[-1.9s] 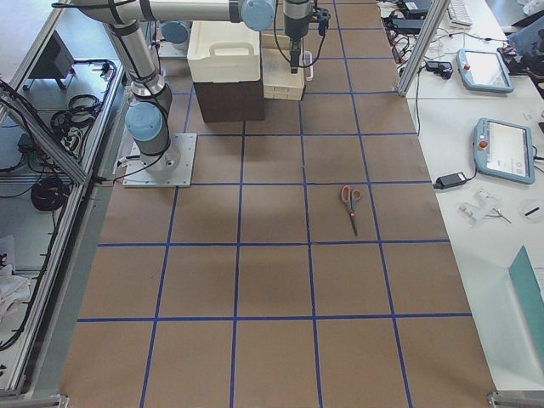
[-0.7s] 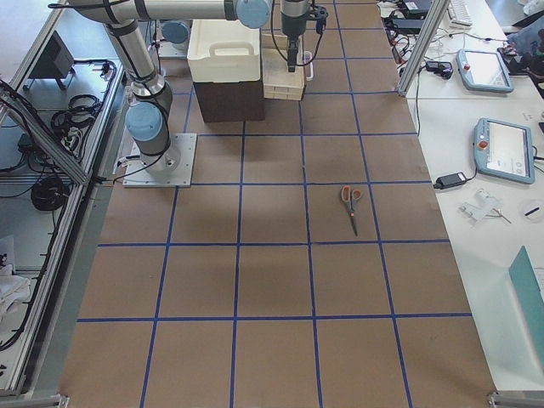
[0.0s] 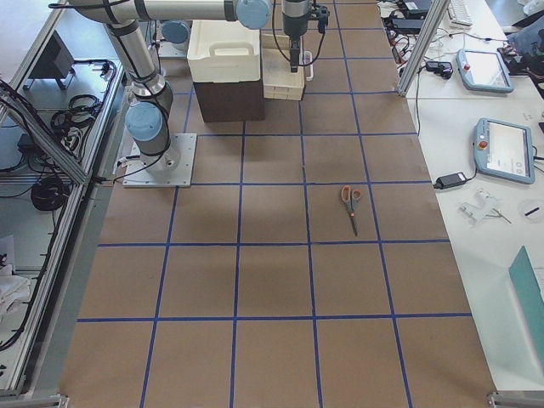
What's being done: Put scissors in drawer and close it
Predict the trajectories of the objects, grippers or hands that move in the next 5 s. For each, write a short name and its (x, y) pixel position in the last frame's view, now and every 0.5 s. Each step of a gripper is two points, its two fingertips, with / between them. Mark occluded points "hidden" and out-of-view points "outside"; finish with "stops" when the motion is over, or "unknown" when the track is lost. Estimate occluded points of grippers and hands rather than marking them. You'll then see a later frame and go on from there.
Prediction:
robot's right gripper: (295, 54)/(294, 72) (296, 55)/(296, 73) (298, 58)/(301, 76) (306, 80)/(316, 99) (314, 116)/(333, 131) (322, 153)/(347, 161) (325, 180)/(351, 185) (337, 199)/(362, 199) (341, 208)/(366, 207) (340, 209)/(364, 208) (339, 210)/(362, 209)

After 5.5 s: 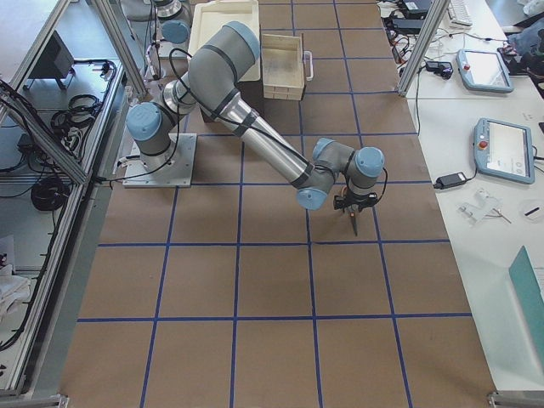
orange-handled scissors: (351, 206) (353, 205) (353, 183) (353, 158) (336, 122) (318, 86) (302, 57) (292, 54) (288, 56) (284, 58) (282, 62)
robot's right gripper: (343, 211)/(358, 210) (348, 210)/(356, 210) (351, 203)/(358, 202) (348, 162)/(356, 161) (333, 101)/(340, 100) (315, 70)/(322, 69) (298, 63)/(304, 63) (288, 57)/(295, 57) (283, 57)/(290, 58) (280, 61)/(286, 62) (278, 63)/(284, 64)

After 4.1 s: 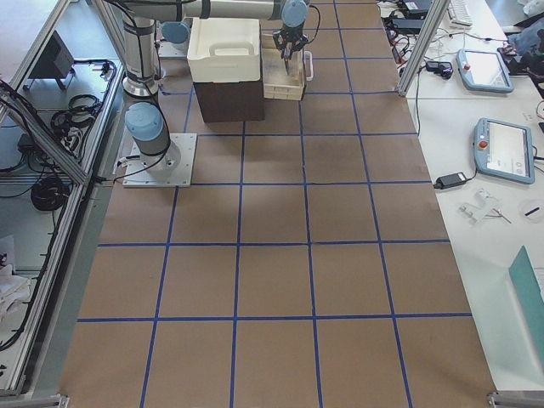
orange-handled scissors: (286, 56) (284, 59) (281, 62) stops
robot's left gripper: outside outside outside outside outside outside outside outside (320, 9)/(320, 20) (327, 27)/(328, 38) (329, 41)/(332, 52)
robot's right gripper: (282, 58)/(289, 58) (279, 62)/(286, 63) (277, 63)/(283, 64) (276, 62)/(283, 64) (275, 53)/(293, 57) (294, 45)/(311, 57) (310, 51)/(317, 67) (316, 58)/(320, 74) (315, 57)/(319, 73) (310, 54)/(311, 71) (306, 54)/(306, 71)

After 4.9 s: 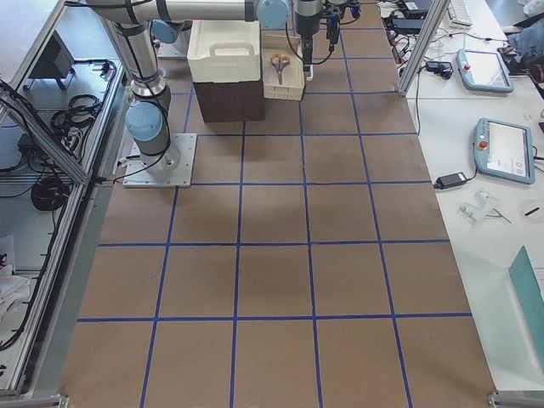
orange-handled scissors: (280, 66) (280, 66) (280, 66) (280, 66) (279, 66) (277, 66) (276, 66) (272, 65) (268, 65) (264, 65) hidden
wooden drawer with white handle: (284, 66) (284, 66) (284, 66) (284, 66) (283, 66) (282, 66) (281, 66) (277, 65) (273, 65) (269, 65) (262, 65)
robot's left gripper: (329, 39)/(331, 50) (326, 51)/(328, 63) (322, 57)/(325, 69) (316, 60)/(318, 71) (313, 59)/(315, 70) (311, 56)/(313, 68) (308, 55)/(311, 67) (304, 54)/(306, 66) (300, 52)/(302, 64) (295, 50)/(297, 62) (289, 49)/(290, 61)

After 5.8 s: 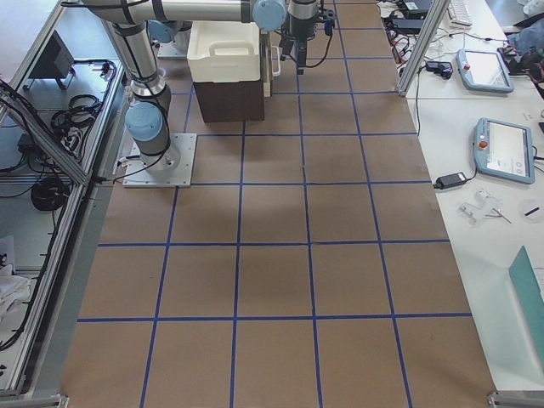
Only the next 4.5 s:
robot's left gripper: (281, 47)/(282, 59) (276, 45)/(276, 58) (274, 46)/(274, 58) (271, 49)/(271, 62) (280, 41)/(281, 54) (290, 10)/(294, 22) outside outside stops

